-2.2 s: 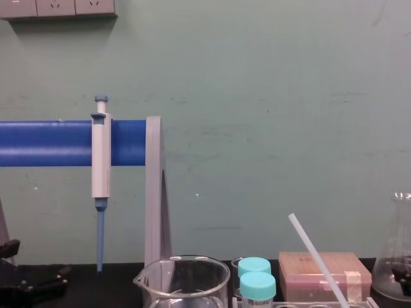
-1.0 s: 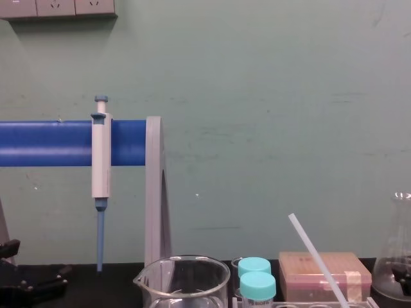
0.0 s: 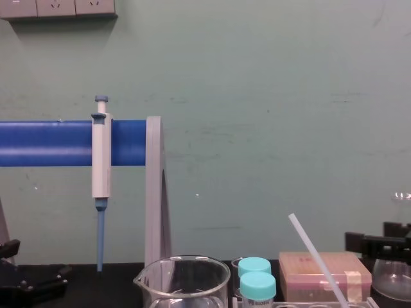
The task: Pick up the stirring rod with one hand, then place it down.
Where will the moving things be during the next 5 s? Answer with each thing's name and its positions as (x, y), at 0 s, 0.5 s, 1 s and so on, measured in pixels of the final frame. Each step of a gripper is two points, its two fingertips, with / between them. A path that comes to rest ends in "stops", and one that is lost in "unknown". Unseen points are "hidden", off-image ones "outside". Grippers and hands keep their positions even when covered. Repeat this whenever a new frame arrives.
white plastic stirring rod: (336, 291) (336, 291) (336, 291) (336, 291) (338, 283) (347, 244) (355, 206) (362, 175) (368, 157) (373, 138) (374, 138)
right black gripper: (347, 242)/(385, 230) (309, 268)/(341, 247) (292, 276)/(324, 252) (298, 271)/(321, 254) (308, 258)/(318, 249) (322, 214)/(330, 207) (335, 170)/(342, 166) (346, 136)/(352, 133) (352, 118)/(359, 115) (359, 100)/(366, 97) (360, 100)/(367, 97)

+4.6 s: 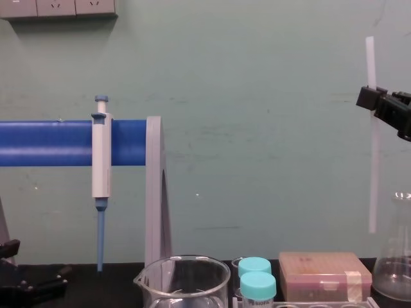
white plastic stirring rod: (374, 135) (374, 139) (373, 143) (372, 145) (371, 147) (373, 182) (373, 217) (362, 244) (350, 269) (350, 279) (351, 285)
right black gripper: (360, 96)/(368, 94) (360, 101)/(367, 98) (359, 105)/(366, 102) (357, 107)/(364, 104) (355, 109)/(363, 107) (357, 140)/(364, 137) (357, 174)/(364, 171) (345, 203)/(352, 199) (331, 230)/(338, 225) (332, 242)/(338, 237) (332, 249)/(340, 244)

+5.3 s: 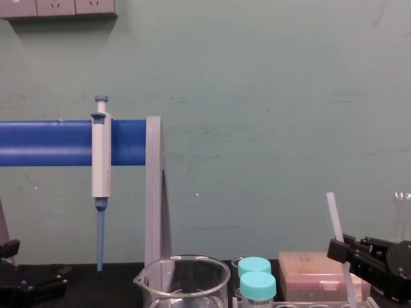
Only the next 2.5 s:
white plastic stirring rod: (349, 284) (336, 290) stops
right black gripper: (330, 249)/(339, 242) (322, 254)/(338, 235) (332, 231)/(362, 212) (385, 243)/(398, 234) (397, 266)/(391, 257) (396, 263)/(391, 254)

